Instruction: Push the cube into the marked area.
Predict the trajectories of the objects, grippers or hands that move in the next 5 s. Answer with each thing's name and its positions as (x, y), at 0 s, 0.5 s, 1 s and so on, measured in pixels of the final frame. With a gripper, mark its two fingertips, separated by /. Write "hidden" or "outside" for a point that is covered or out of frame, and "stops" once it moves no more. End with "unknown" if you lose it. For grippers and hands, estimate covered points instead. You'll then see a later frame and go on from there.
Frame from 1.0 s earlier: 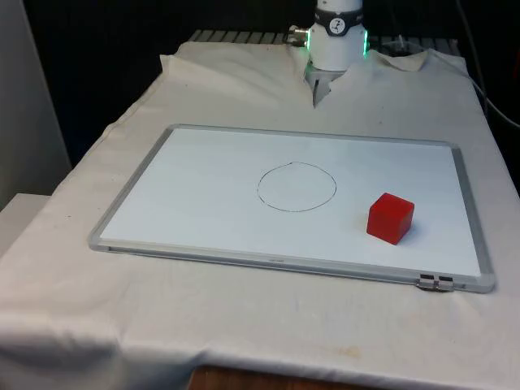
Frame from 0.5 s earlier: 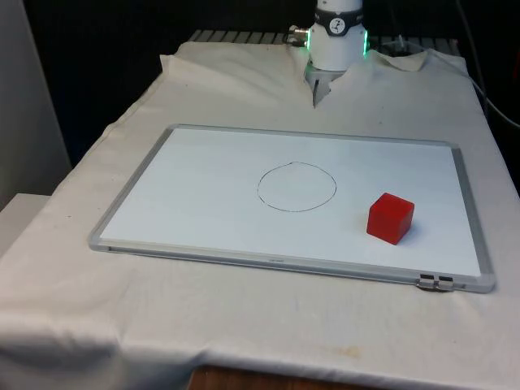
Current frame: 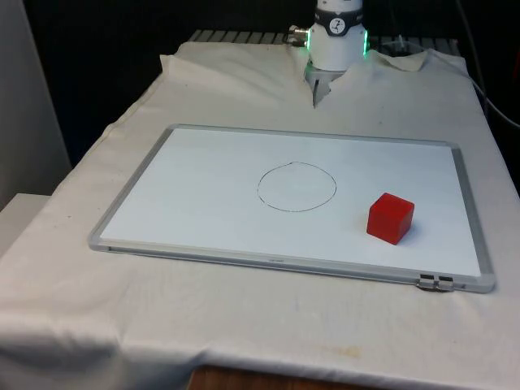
red cube: (390, 218) (390, 218) (390, 218) (390, 218) (390, 218) (390, 218) (390, 218) (390, 218) (390, 218) (387, 216) (372, 209)
black robot gripper: outside outside (424, 66)/(430, 66) (437, 92)/(443, 93) (456, 132)/(462, 133) (473, 170)/(478, 171) (480, 211)/(485, 211) (456, 233)/(462, 233) (431, 233)/(437, 234) (406, 233)/(412, 234) (381, 227)/(387, 228)

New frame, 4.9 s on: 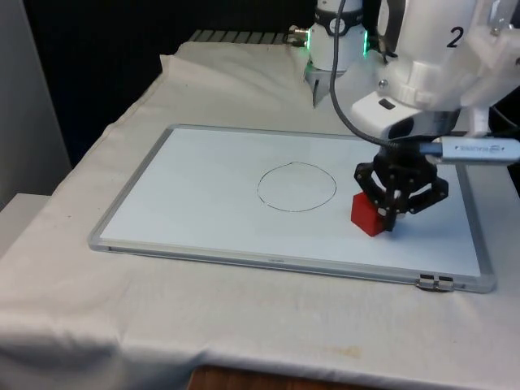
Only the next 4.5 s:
red cube: (374, 211) (363, 200) (363, 189) (344, 184) (325, 178) (311, 175) (302, 174) (294, 172) stops
black robot gripper: (384, 229)/(390, 230) (369, 219)/(375, 219) (380, 203)/(385, 204) (360, 198)/(364, 199) (339, 192)/(344, 194) (335, 182)/(340, 185) (342, 170)/(347, 172) (349, 157)/(354, 160) (357, 147)/(362, 150) (363, 139)/(368, 142)

